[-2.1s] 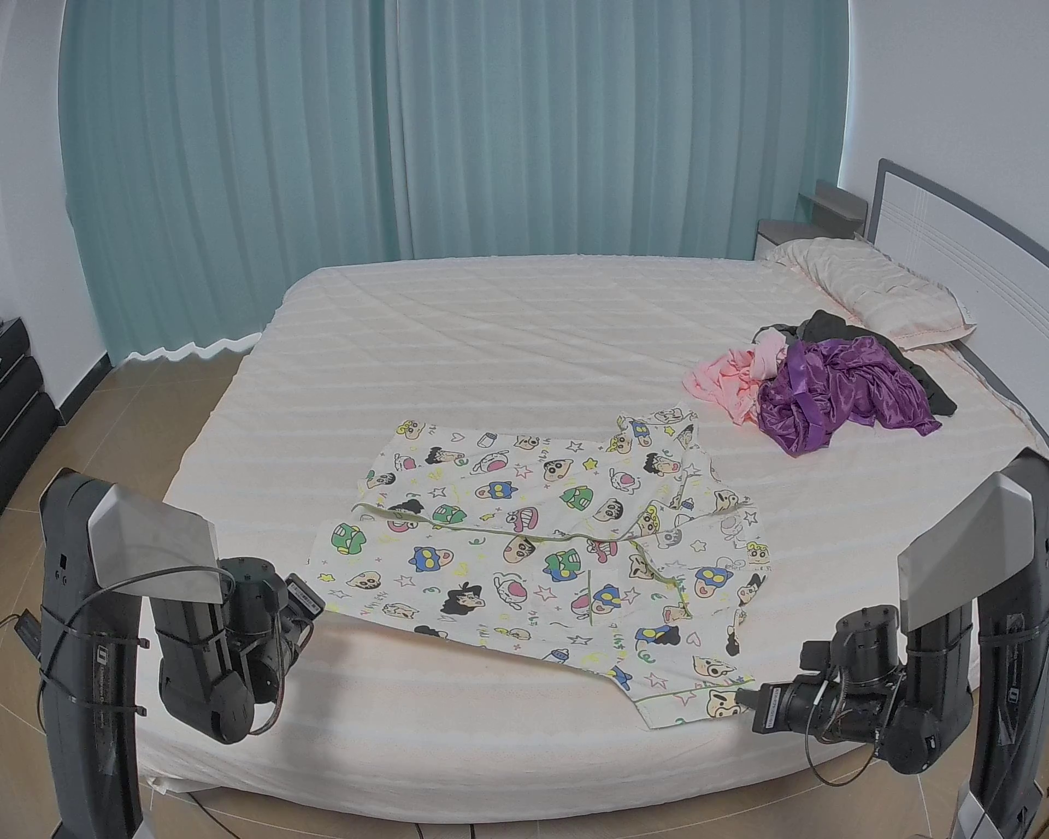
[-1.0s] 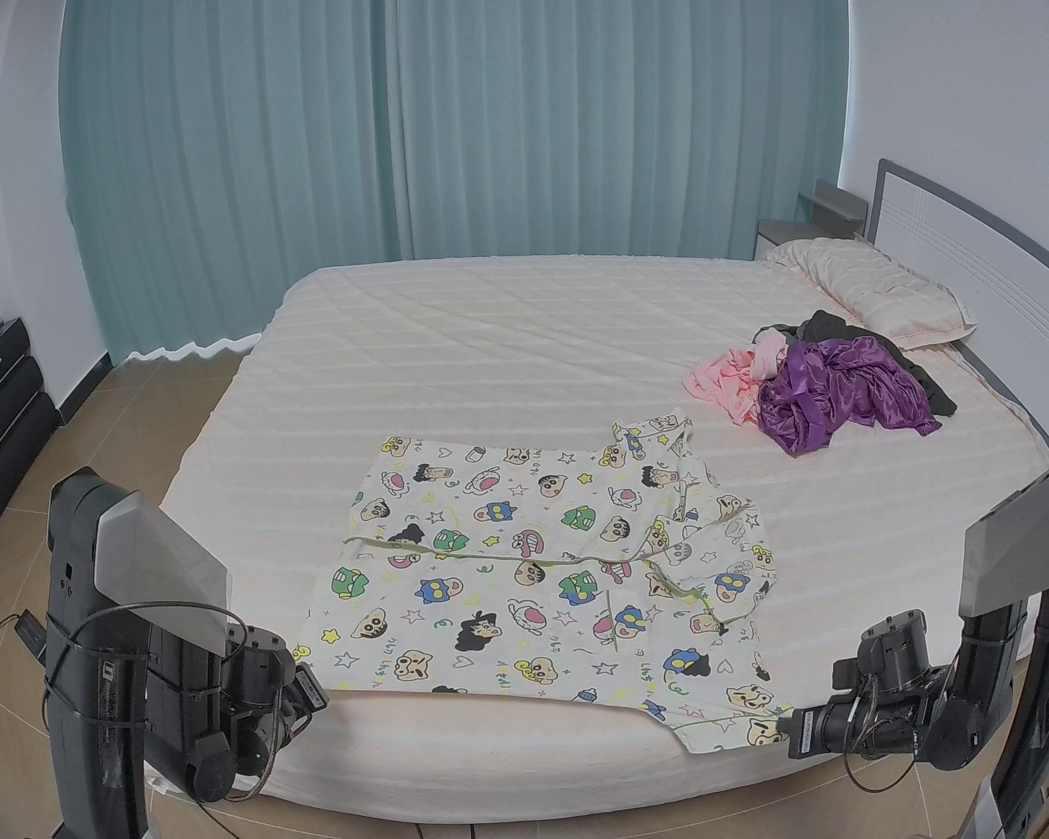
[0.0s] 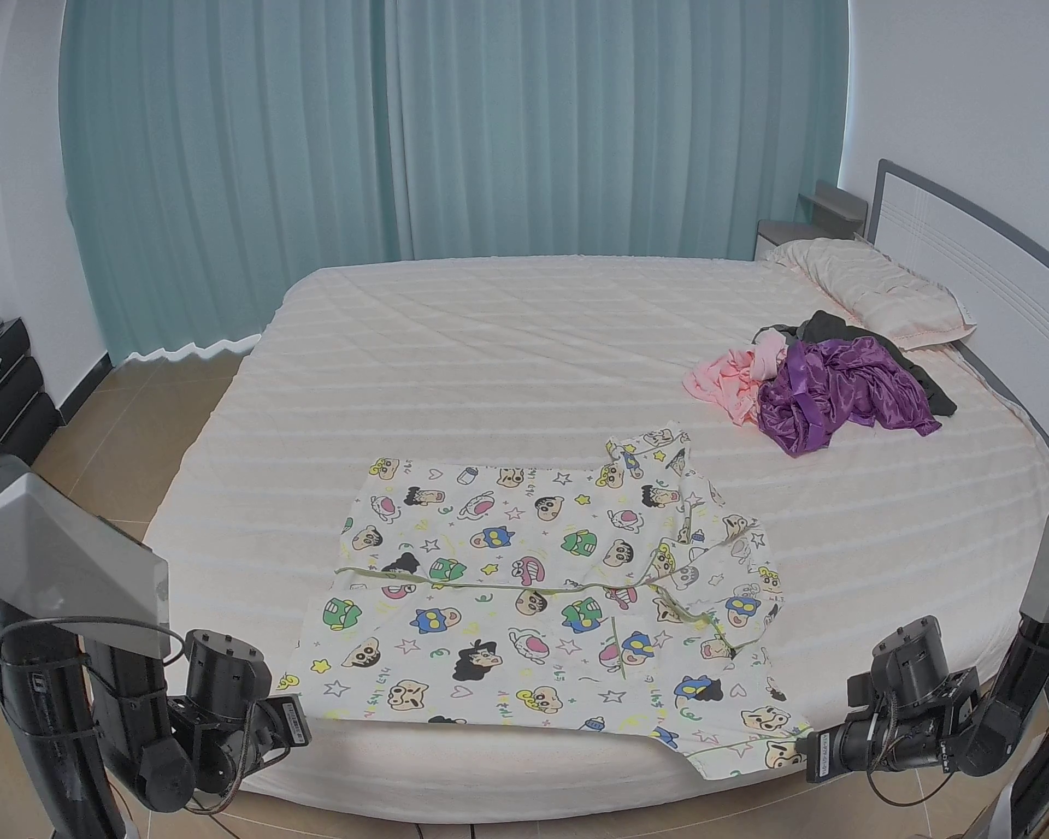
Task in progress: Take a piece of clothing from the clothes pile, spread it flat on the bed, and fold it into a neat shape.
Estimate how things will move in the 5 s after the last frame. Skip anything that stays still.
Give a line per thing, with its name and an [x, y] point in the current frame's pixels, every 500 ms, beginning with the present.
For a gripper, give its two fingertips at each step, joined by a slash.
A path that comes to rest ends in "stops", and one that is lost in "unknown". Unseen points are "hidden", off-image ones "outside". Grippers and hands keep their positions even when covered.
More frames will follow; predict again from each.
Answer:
white cartoon-print pajama shirt: [544, 605] [538, 646] [534, 654] [536, 637] [538, 621] [538, 611] [539, 602] stops
robot's left gripper: [274, 703]/[278, 702] [265, 760]/[269, 761] [271, 768]/[276, 768] [293, 705]/[297, 704] [302, 667]/[305, 665] [305, 618]/[307, 615] [302, 601]/[304, 598] [312, 595]/[314, 593] [301, 603]/[324, 582] [290, 631]/[330, 575] [294, 640]/[327, 575]
robot's right gripper: [800, 742]/[804, 742] [814, 766]/[817, 765] [809, 765]/[812, 764] [785, 710]/[788, 710] [772, 654]/[775, 654] [767, 625]/[770, 626] [761, 602]/[764, 603] [754, 592]/[757, 592] [732, 587]/[770, 599] [739, 544]/[780, 593] [715, 569]/[757, 618]

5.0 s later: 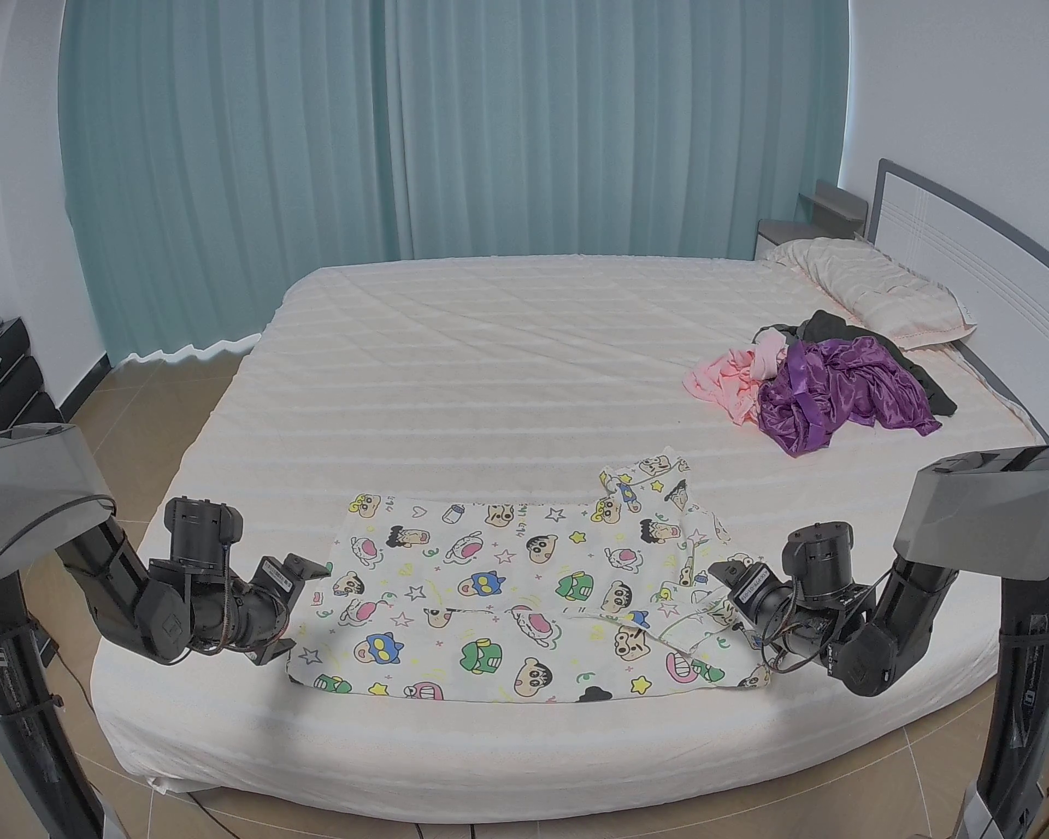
robot's right gripper: [715, 569]/[757, 618] [708, 570]/[751, 616] [727, 601]/[731, 605] [735, 604]/[737, 605] [745, 587]/[747, 588] [725, 564]/[773, 600] [678, 591]/[733, 636] [672, 594]/[722, 641] [677, 572]/[728, 621] [673, 593]/[725, 639] [667, 594]/[719, 638]

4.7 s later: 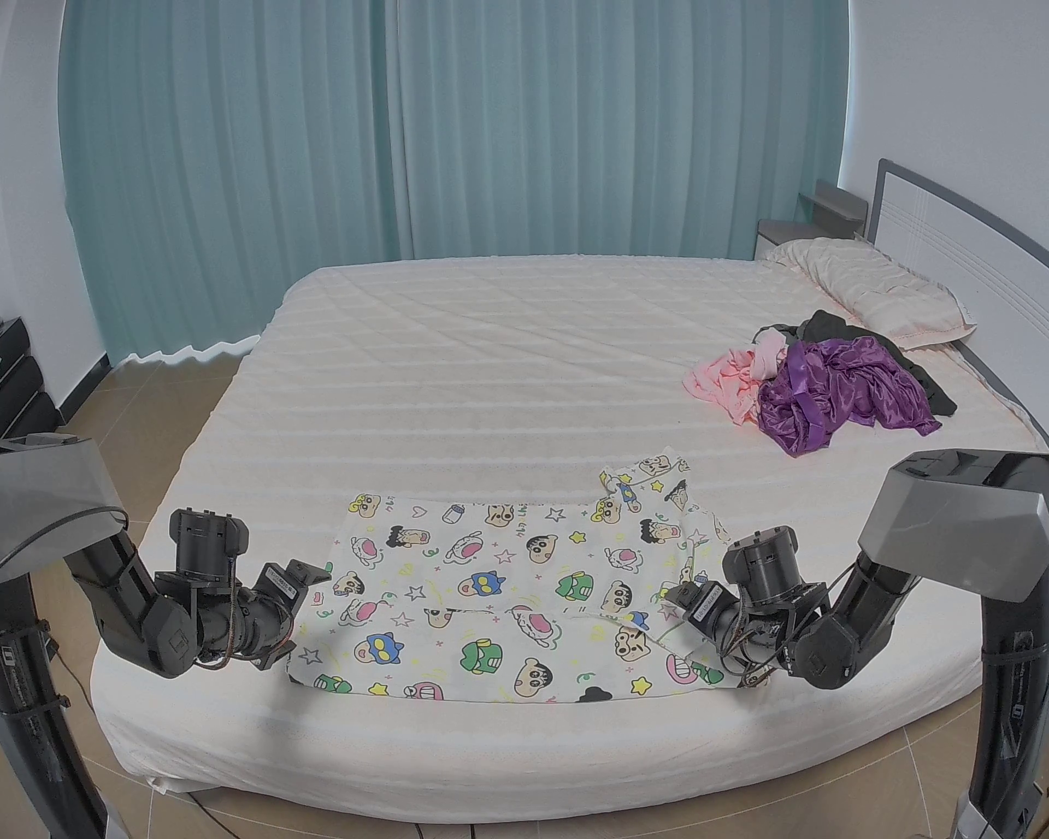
robot's right gripper: [672, 595]/[724, 639] [672, 591]/[722, 636] [709, 612]/[711, 614] [708, 613]/[723, 626] [718, 567]/[766, 611] [720, 570]/[767, 614] [710, 576]/[758, 620] [727, 589]/[743, 603] [742, 592]/[745, 594] [746, 593]/[749, 595] [750, 590]/[753, 592]

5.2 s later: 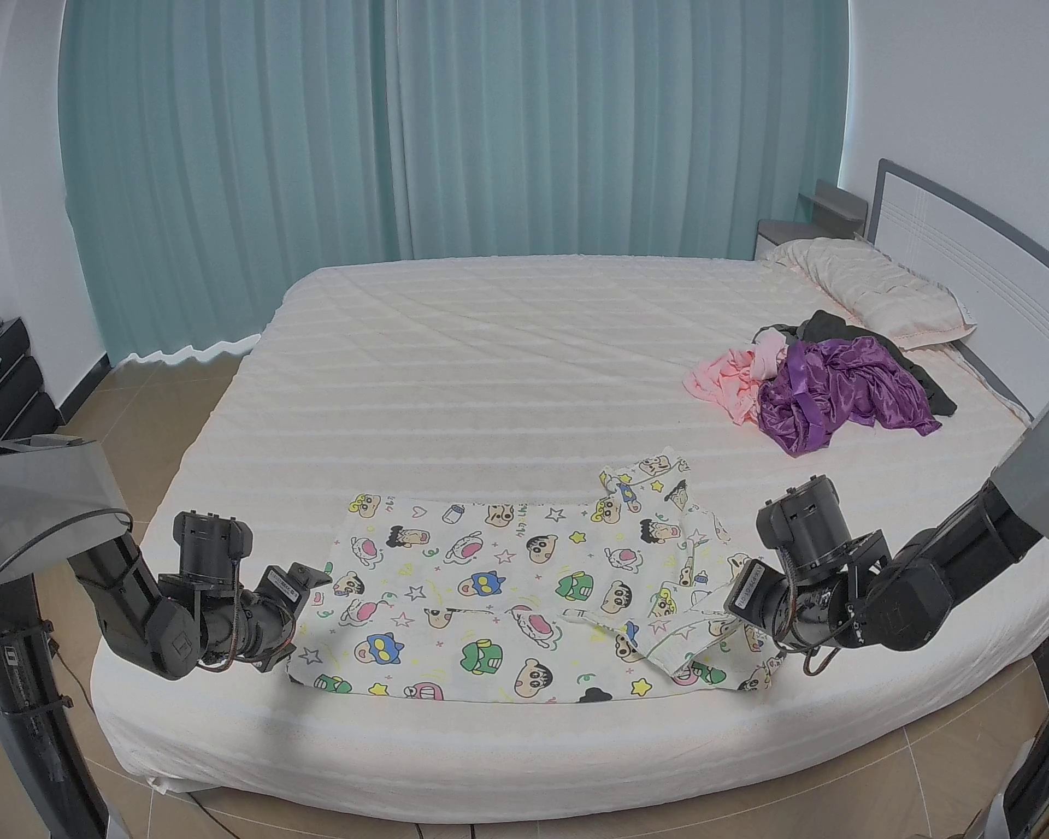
white cartoon-print pajama shirt: [539, 595] [539, 595] [539, 595] [539, 595] [539, 595] [539, 600] [543, 652] [539, 681] [516, 684] stops
robot's left gripper: [295, 644]/[329, 581] [295, 644]/[329, 581] [295, 644]/[329, 581] [295, 645]/[329, 582] [295, 645]/[329, 582] [294, 630]/[325, 566] [295, 632]/[326, 568] [301, 633]/[332, 568] [289, 624]/[322, 562] [261, 568]/[315, 539] [298, 574]/[351, 562]
robot's right gripper: [748, 606]/[751, 608] [734, 638]/[755, 647] [703, 620]/[776, 655] [650, 621]/[719, 653] [666, 607]/[728, 640] [719, 566]/[780, 610] [733, 567]/[790, 610] [734, 567]/[790, 611] [732, 575]/[789, 617] [733, 586]/[791, 627] [727, 600]/[786, 638]

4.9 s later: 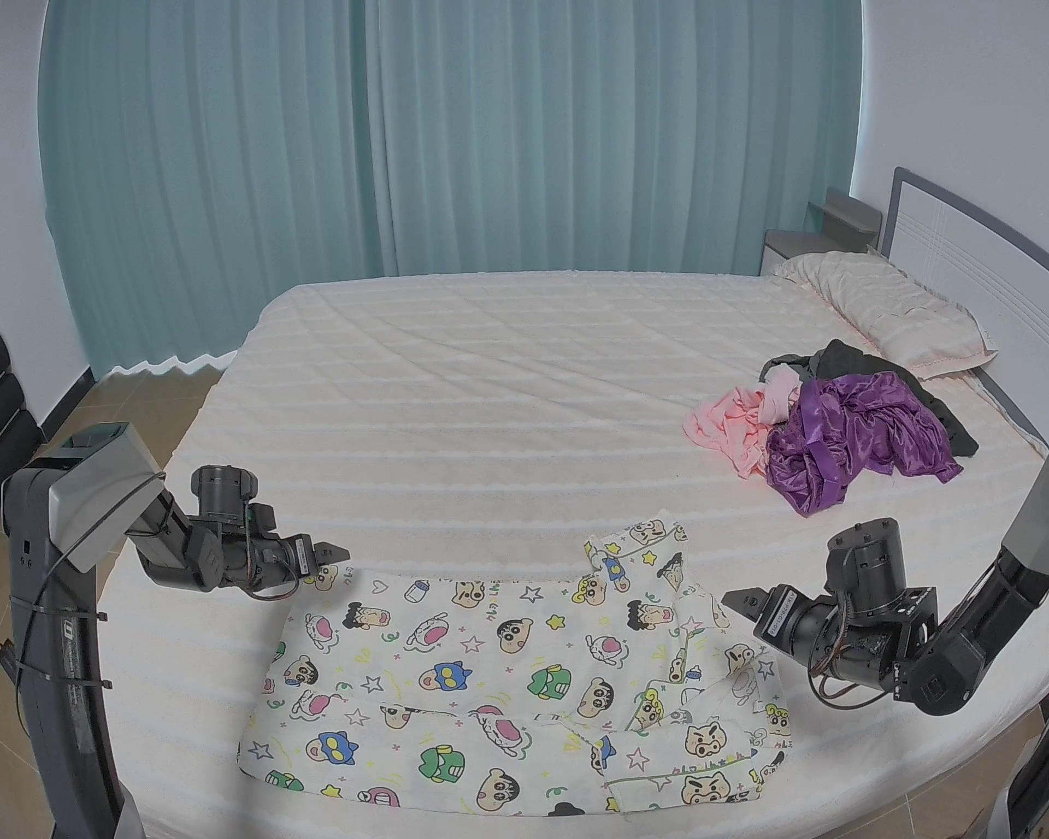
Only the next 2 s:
robot's left gripper: [293, 570]/[346, 556] [307, 586]/[360, 575] [330, 584]/[339, 582] [323, 577]/[326, 576] [321, 578]/[324, 576]
robot's right gripper: [729, 598]/[788, 636] [725, 602]/[785, 639] [717, 586]/[776, 624] [691, 516]/[749, 550] [647, 514]/[705, 541]

